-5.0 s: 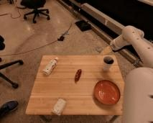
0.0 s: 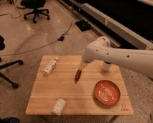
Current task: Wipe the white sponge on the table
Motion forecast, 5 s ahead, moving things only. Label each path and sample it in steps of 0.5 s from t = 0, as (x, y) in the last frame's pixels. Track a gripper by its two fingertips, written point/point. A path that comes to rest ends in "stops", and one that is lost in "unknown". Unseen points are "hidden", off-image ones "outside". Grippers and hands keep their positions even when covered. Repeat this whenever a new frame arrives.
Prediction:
robot's right gripper: (82, 54)/(79, 70) (77, 59)/(75, 76) (71, 65)/(72, 83) (67, 65)/(69, 83) (62, 69)/(64, 78) (60, 68)/(64, 81) (59, 70)/(64, 82) (57, 72)/(61, 80) (55, 73)/(61, 84) (54, 75)/(61, 86) (51, 74)/(61, 89)

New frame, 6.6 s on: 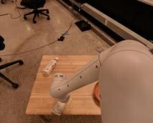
white sponge: (59, 106) (61, 104) (63, 101) (66, 99) (68, 96) (70, 94) (72, 91) (73, 89) (72, 85) (69, 86) (69, 86)
robot's right gripper: (57, 96)/(71, 105) (54, 99)/(69, 107) (57, 102)/(65, 106) (65, 100)/(66, 101) (67, 97)/(68, 97) (70, 93)/(71, 94) (75, 89)/(75, 90) (74, 84)/(75, 85) (74, 82)/(74, 82) (70, 83)/(71, 84) (70, 83)/(71, 84)

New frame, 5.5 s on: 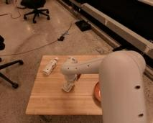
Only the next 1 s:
white sponge: (68, 86) (73, 84) (75, 82)
robot's right gripper: (70, 83)/(71, 83) (75, 80)/(75, 81) (76, 79)/(77, 80)

